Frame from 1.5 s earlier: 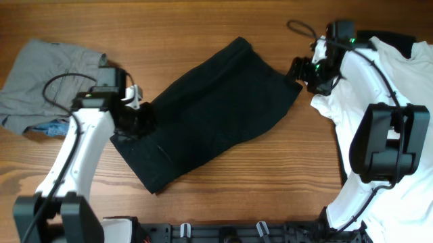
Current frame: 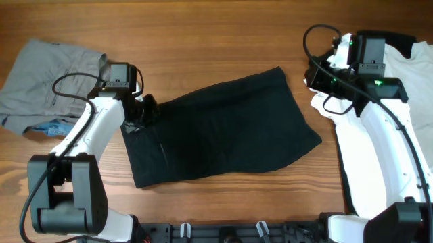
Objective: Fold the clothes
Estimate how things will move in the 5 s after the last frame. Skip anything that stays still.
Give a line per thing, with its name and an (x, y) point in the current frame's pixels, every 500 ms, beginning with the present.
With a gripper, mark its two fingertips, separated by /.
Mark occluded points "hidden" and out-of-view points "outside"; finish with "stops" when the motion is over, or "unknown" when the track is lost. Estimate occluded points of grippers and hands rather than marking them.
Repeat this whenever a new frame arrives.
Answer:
black shorts: (225, 132) (229, 131) (233, 129) (237, 128) (237, 128) (237, 128) (237, 128) (239, 127) (218, 127) (190, 128) (188, 113)
robot's left gripper: (155, 118)/(155, 118) (156, 115)/(156, 115) (149, 122)/(158, 117) (160, 130)/(160, 130) (155, 133)/(157, 132) (127, 140)/(152, 121) (134, 144)/(159, 129) (147, 135)/(164, 126) (171, 132)/(171, 132) (124, 104)/(125, 104) (152, 86)/(152, 86)
robot's right gripper: (307, 73)/(313, 76) (269, 86)/(270, 87) (280, 83)/(284, 86) (299, 128)/(299, 128) (304, 148)/(304, 148) (291, 120)/(296, 123) (274, 130)/(278, 132) (274, 132)/(277, 134) (275, 134)/(277, 135) (279, 122)/(282, 123) (280, 117)/(283, 119)

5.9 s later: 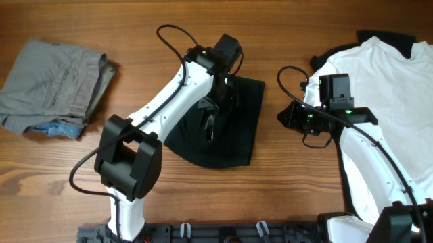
black shorts: (214, 117) (212, 116) (212, 116) (212, 116) (214, 116) (223, 114) (221, 110) (219, 106) (218, 104) (218, 104) (223, 103)
robot's left gripper: (224, 109)/(227, 108) (227, 109)/(243, 105) (184, 100)/(192, 98) (191, 119)/(191, 119) (187, 128)/(192, 127) (181, 131)/(186, 130) (187, 118)/(188, 118) (174, 74)/(182, 68) (162, 104)/(187, 87) (177, 137)/(194, 120) (203, 130)/(211, 120)
robot's right gripper: (280, 117)/(284, 119) (281, 119)/(285, 121) (267, 95)/(278, 96) (244, 96)/(246, 96) (246, 112)/(248, 114) (259, 102)/(262, 104) (267, 93)/(272, 94) (263, 101)/(267, 101) (257, 111)/(262, 112) stops

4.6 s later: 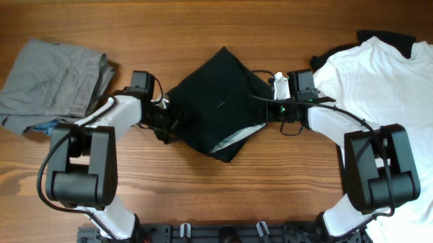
black shorts: (219, 104) (224, 103) (197, 84) (110, 60) (56, 64) (51, 79) (47, 86) stops
robot's left gripper: (184, 136)/(198, 119) (205, 127)/(209, 122) (190, 121)/(191, 120) (99, 36)/(100, 35) (41, 69)/(41, 67) (31, 124)/(45, 92) (18, 99)/(31, 77) (111, 83)/(150, 84) (99, 94)/(141, 95) stops
robot's right gripper: (258, 111)/(262, 111) (258, 111)/(262, 112) (262, 110)/(266, 111) (266, 96)/(271, 96) (266, 98)/(270, 99) (266, 101)/(270, 101) (266, 101)/(270, 101) (271, 85)/(285, 82) (263, 89)/(295, 83) (261, 80)/(290, 84) (301, 104)/(346, 88)

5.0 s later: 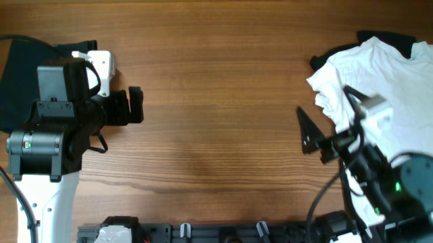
robot's left gripper: (98, 94)/(141, 95) (98, 94)/(140, 95) (98, 94)/(141, 95) (98, 94)/(140, 95) (96, 95)/(139, 96) (84, 101)/(131, 104) (94, 136)/(136, 137) (109, 129)/(146, 130) (106, 123)/(144, 125) (112, 128)/(148, 130) (112, 128)/(148, 130)
robot's right gripper: (301, 104)/(346, 88) (303, 123)/(343, 115) (291, 129)/(327, 121) stops

